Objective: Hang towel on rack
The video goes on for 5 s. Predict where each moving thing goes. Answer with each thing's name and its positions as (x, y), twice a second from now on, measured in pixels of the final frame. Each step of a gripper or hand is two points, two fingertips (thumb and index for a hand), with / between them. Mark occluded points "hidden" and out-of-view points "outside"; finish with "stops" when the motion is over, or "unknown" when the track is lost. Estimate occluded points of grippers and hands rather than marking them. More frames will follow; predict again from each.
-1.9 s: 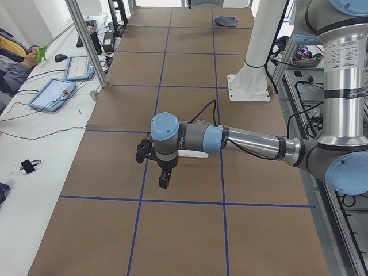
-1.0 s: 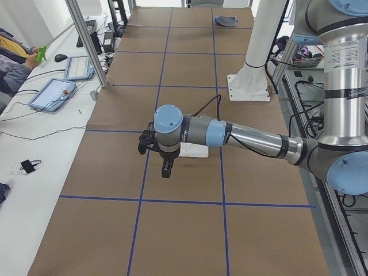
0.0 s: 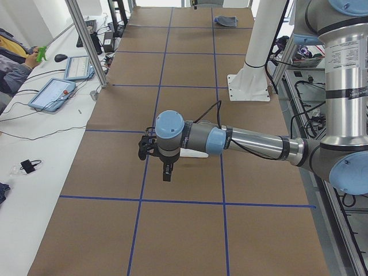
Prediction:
robot's left gripper: (168, 178)/(171, 158) (168, 177)/(171, 157) (167, 176)/(170, 156) (165, 174)/(169, 155) (164, 174)/(168, 154) (162, 173)/(167, 153) stops
robot's right gripper: (199, 10)/(198, 6) (204, 13)/(205, 9) (206, 13)/(208, 10) (209, 14)/(211, 10) (210, 16)/(213, 13) (214, 17)/(217, 14) stops

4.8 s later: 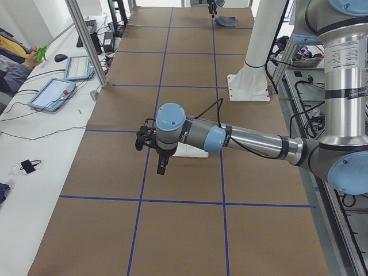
blue and grey towel: (226, 21) (226, 21) (225, 21) (216, 21) (201, 26) (185, 33) (170, 41) (162, 49) (154, 56) stops
robot's left gripper: (161, 171)/(166, 151) (161, 171)/(166, 152) (162, 171)/(166, 152) (162, 171)/(166, 152) (156, 161)/(159, 141) (148, 127)/(148, 109) (155, 94)/(149, 80) (160, 80)/(149, 68) (162, 68)/(148, 61) (165, 60)/(151, 55) (167, 59)/(153, 54)
robot's right gripper: (215, 18)/(218, 15) (217, 19)/(218, 17) (216, 18)/(216, 18) (211, 13)/(211, 13) (200, 6)/(200, 6) (184, 12)/(184, 12) (173, 21)/(173, 21) (162, 32)/(162, 32) (154, 35)/(154, 35) stops

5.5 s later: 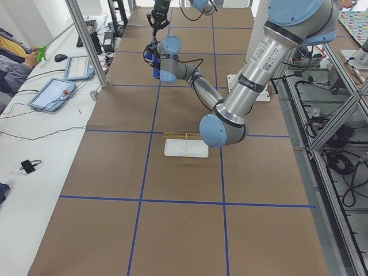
blue and grey towel: (156, 59) (158, 57) (159, 59) (159, 69) (159, 79) (165, 95) (170, 114) (169, 130) (169, 140) stops
person's hand: (38, 55)/(38, 51) (35, 54)/(35, 50) (29, 51)/(30, 46) (18, 43)/(18, 38) (7, 35)/(7, 30) (9, 35)/(8, 29) (18, 40)/(17, 34) (30, 48)/(30, 43) (38, 53)/(38, 49) (37, 54)/(36, 50) (36, 56)/(35, 51)
robot's left gripper: (164, 58)/(150, 52) (163, 56)/(150, 51) (158, 53)/(156, 53) (157, 54)/(157, 54) (162, 64)/(162, 64) (174, 82)/(174, 82) (180, 106)/(180, 106) (175, 127)/(175, 127) (175, 139)/(175, 139) (176, 147)/(176, 146) (179, 153)/(178, 153)
robot's right gripper: (154, 36)/(154, 36) (157, 33)/(157, 33) (158, 33)/(158, 33) (159, 29)/(167, 31) (166, 19)/(177, 22) (166, 19)/(177, 21) (166, 21)/(177, 22) stops

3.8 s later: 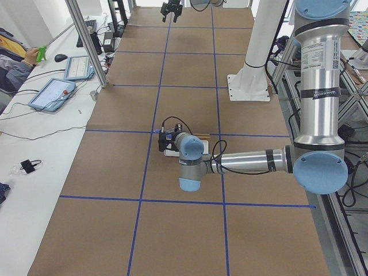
person's hand: (38, 52)/(38, 48) (37, 54)/(37, 50) (36, 55)/(35, 51) (37, 57)/(36, 53) (41, 59)/(43, 56) stops
robot's left gripper: (175, 136)/(175, 136) (176, 144)/(176, 144) (178, 151)/(178, 151) (178, 160)/(177, 149) (170, 170)/(169, 152) (156, 191)/(158, 172) (136, 200)/(142, 180) (133, 189)/(139, 169) (143, 174)/(148, 155) (155, 181)/(161, 162) (157, 182)/(163, 163)
robot's right gripper: (165, 23)/(175, 23) (165, 23)/(175, 23) (165, 22)/(174, 22) (165, 23)/(174, 22) (166, 21)/(174, 19) (169, 18)/(176, 14) (174, 12)/(177, 7) (181, 7)/(181, 2) (185, 7)/(183, 3) stops

